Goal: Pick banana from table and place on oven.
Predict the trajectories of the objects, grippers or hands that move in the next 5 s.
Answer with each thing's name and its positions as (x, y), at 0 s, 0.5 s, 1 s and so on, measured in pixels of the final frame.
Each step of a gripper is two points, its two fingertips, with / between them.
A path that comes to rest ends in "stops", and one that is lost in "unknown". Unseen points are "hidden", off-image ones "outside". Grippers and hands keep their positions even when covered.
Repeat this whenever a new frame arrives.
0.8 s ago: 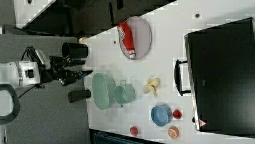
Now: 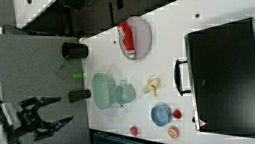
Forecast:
peeled toy banana: (152, 86) (152, 86) (152, 86) (152, 86) (152, 86) (149, 86) (133, 85) (117, 84) (86, 82) (126, 81) (167, 81)
black robot gripper: (61, 98)/(73, 117) (104, 90)/(113, 106) (137, 83)/(145, 97) (141, 84)/(149, 95) (146, 84)/(153, 93) (146, 85)/(153, 91) (130, 84)/(138, 90) (113, 83)/(122, 89) (82, 81)/(94, 87) (122, 81)/(135, 88) (162, 80)/(176, 89)

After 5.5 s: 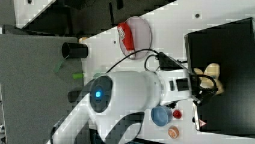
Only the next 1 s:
peeled toy banana: (208, 80) (215, 77) (222, 74)
black robot gripper: (204, 80)/(218, 90) (167, 84)/(182, 98) (130, 87)/(145, 107)

